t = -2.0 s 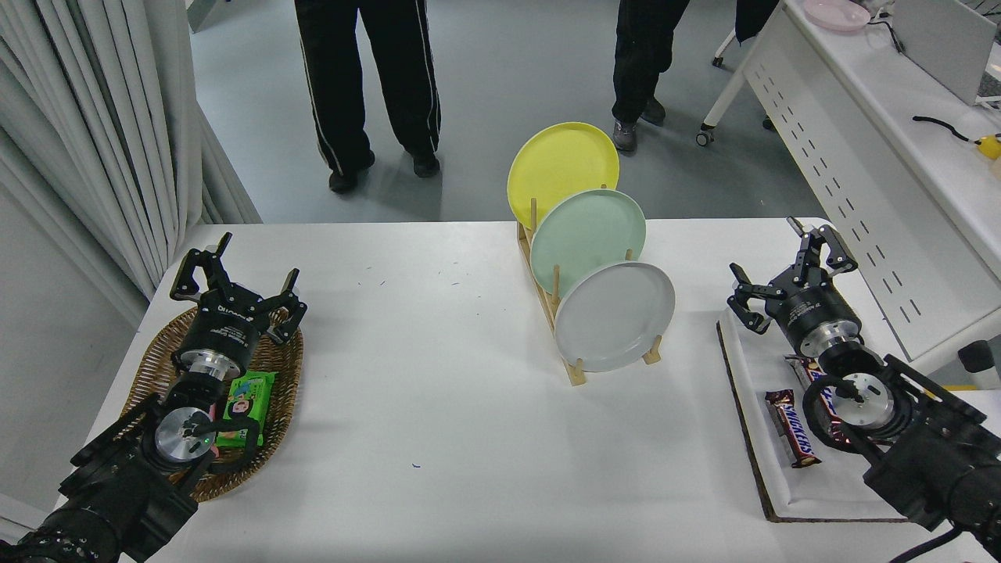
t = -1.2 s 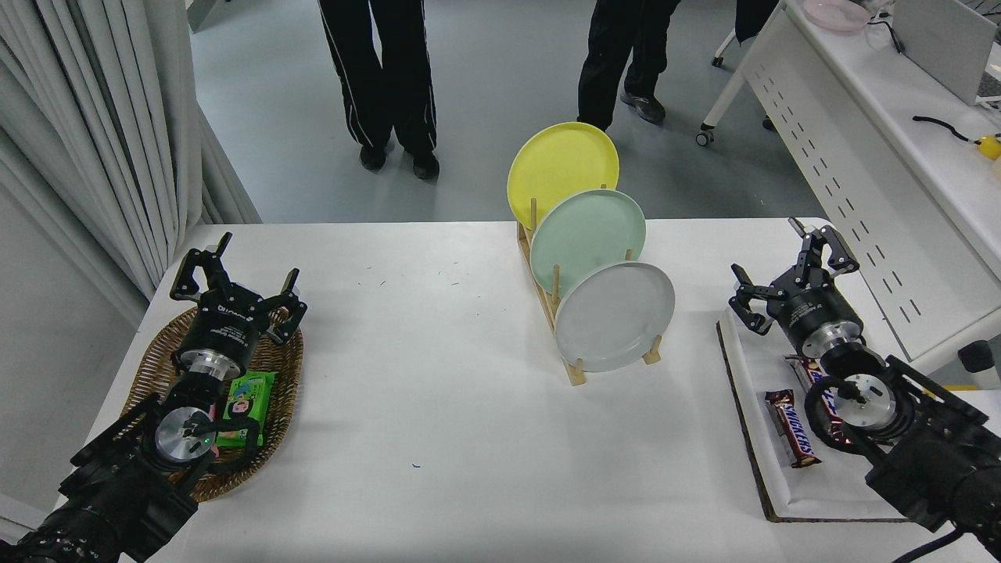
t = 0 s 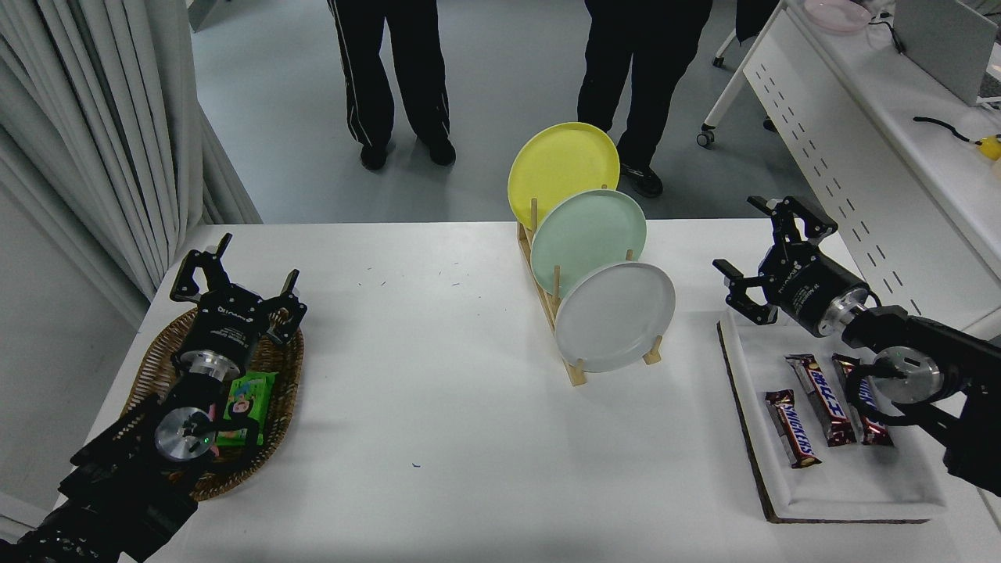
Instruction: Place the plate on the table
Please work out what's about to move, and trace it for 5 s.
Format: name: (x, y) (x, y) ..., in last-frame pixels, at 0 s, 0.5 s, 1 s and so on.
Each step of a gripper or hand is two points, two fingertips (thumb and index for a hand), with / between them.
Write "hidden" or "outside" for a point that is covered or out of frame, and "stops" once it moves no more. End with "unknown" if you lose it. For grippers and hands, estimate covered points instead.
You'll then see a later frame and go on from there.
robot's right gripper: (757, 196)/(724, 253) (740, 199)/(716, 263) (709, 217)/(695, 283) (682, 209)/(669, 275) (652, 220)/(641, 285) (638, 218)/(629, 281) (632, 222)/(625, 271) (625, 236)/(622, 271) (623, 234)/(620, 260) (623, 241)/(622, 258) (626, 248)/(626, 249)

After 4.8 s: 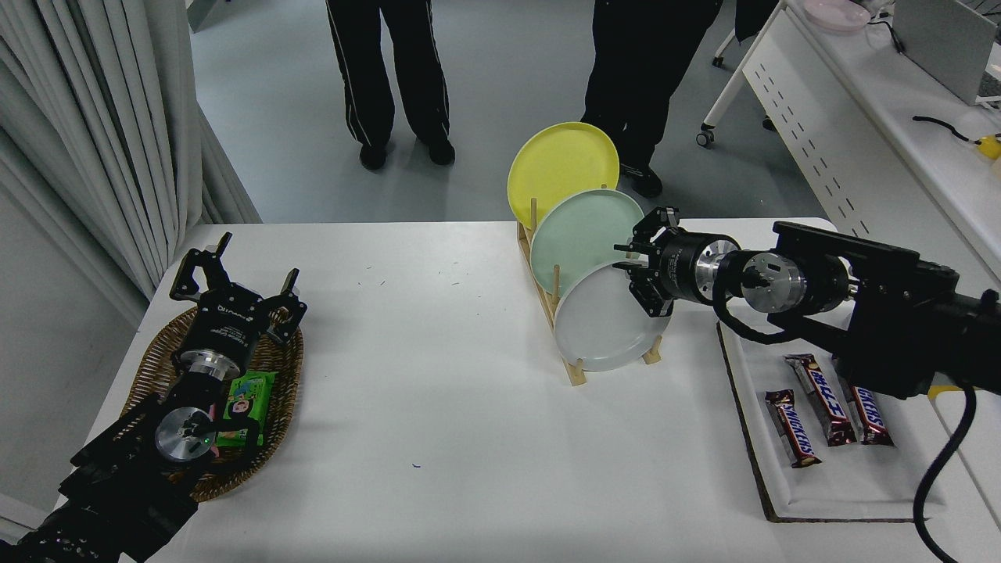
grey plate: (613, 316) (610, 313) (624, 300) (620, 297) (595, 273) (558, 312) (525, 383) (521, 440) (528, 468) (530, 483) (528, 482)
human hand on the left: outside outside outside outside outside outside outside outside (627, 3)/(621, 9) (591, 13)/(584, 20) (567, 16)/(562, 24)
robot's right gripper: (625, 245)/(624, 253) (627, 248)/(627, 248) (642, 236)/(642, 236) (642, 230)/(642, 230) (626, 201)/(626, 201) (589, 222)/(589, 222) (562, 318)/(562, 318) (567, 389)/(567, 389) (583, 425)/(583, 425) (585, 444)/(585, 444) (582, 443)/(582, 443)

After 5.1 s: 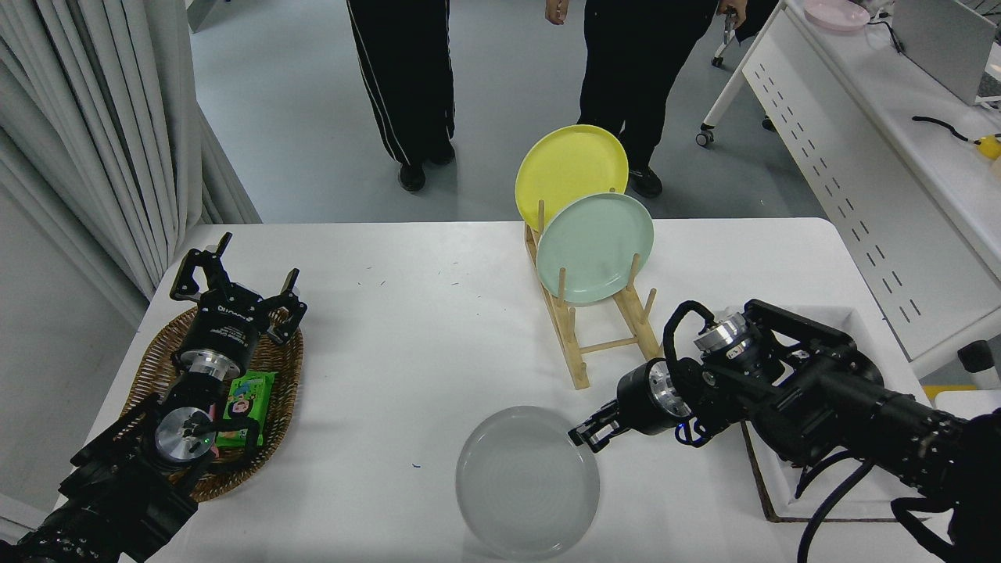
human hand on the left: (565, 16)/(560, 23) (557, 14)/(552, 22) (557, 13)/(552, 20) (569, 38)/(564, 46) (582, 56)/(579, 66) (573, 59)/(568, 67) (579, 58)/(574, 67) (590, 58)/(583, 67) (604, 60)/(596, 69) (613, 66)/(604, 74) (608, 74)/(599, 81)
human hand on the right: (720, 12)/(737, 27) (695, 23)/(710, 40) (696, 23)/(712, 39) (710, 12)/(728, 26) (710, 6)/(730, 23) outside outside outside outside outside outside
robot's right gripper: (583, 443)/(583, 443) (589, 438)/(573, 452) (588, 421)/(552, 456) (564, 351)/(537, 401) (579, 191)/(552, 258) (673, 55)/(624, 125) (778, 65)/(712, 121) (800, 139)/(735, 179) (808, 215)/(745, 246) (808, 242)/(746, 269) (793, 244)/(732, 271)

